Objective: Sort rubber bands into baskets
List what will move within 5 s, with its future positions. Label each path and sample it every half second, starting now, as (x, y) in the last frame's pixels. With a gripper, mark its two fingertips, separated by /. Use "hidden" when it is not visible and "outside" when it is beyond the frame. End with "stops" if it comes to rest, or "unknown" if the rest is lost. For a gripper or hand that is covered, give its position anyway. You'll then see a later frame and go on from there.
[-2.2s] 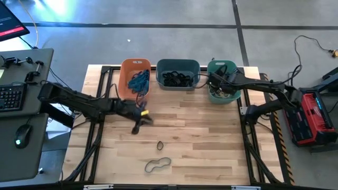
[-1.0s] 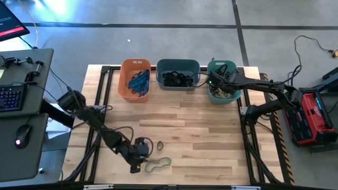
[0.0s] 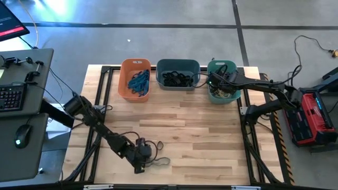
large blue rubber band: (157, 162) (149, 140) (145, 109) (143, 86) (140, 82) (138, 82) stops
robot's left gripper: (150, 159)/(150, 159) (150, 138)/(150, 138) (144, 101)/(144, 101) (137, 75)/(137, 75) (137, 73)/(137, 73) (135, 75)/(136, 76) (141, 88)/(141, 92) (149, 116)/(148, 120) (156, 127)/(155, 130) (159, 137)/(157, 141) (162, 138)/(160, 143)
robot's right gripper: (221, 81)/(225, 78) (221, 81)/(225, 79) (221, 81)/(225, 78) (220, 81)/(224, 78) (219, 81)/(223, 78) (218, 81)/(222, 78) (218, 80)/(222, 78) (212, 83)/(213, 83) (194, 99)/(194, 99) (194, 110)/(194, 110) (194, 112)/(194, 112)

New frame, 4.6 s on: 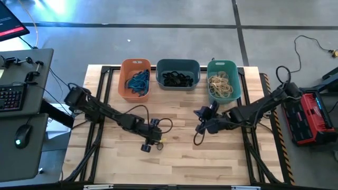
small black rubber band: (160, 146) (159, 145) (160, 143) (163, 122) (167, 93) (170, 80) stops
robot's left gripper: (160, 137)/(158, 142) (161, 139)/(160, 144) (161, 141)/(161, 141) (164, 122)/(164, 122) (167, 87)/(167, 87) (170, 75)/(170, 75) (169, 78)/(169, 78) (169, 77)/(169, 80) (176, 76)/(176, 76) (171, 78)/(171, 78) (165, 79)/(165, 79)
robot's right gripper: (194, 111)/(194, 111) (194, 112)/(194, 112) (194, 112)/(194, 112) (195, 112)/(195, 112) (195, 112)/(195, 112) (195, 111)/(195, 111) (195, 111)/(195, 111) (195, 110)/(195, 110) (191, 107)/(191, 107) (185, 104)/(185, 104) (182, 100)/(182, 100)

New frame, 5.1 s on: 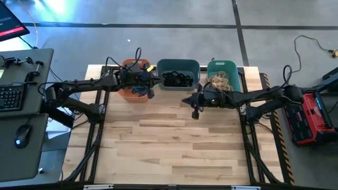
robot's left gripper: (164, 79)/(164, 79) (163, 79)/(163, 79) (163, 78)/(163, 78) (163, 79)/(163, 79) (164, 78)/(164, 78) (156, 80)/(156, 80) (137, 85)/(137, 85) (130, 92)/(130, 92) (131, 91)/(131, 91) (133, 94)/(133, 94) (133, 94)/(133, 94)
robot's right gripper: (182, 101)/(182, 101) (196, 101)/(196, 101) (209, 100)/(209, 100) (214, 101)/(214, 101) (215, 94)/(215, 94) (215, 93)/(215, 93) (215, 93)/(215, 93) (216, 92)/(216, 92) (217, 88)/(217, 88) stops

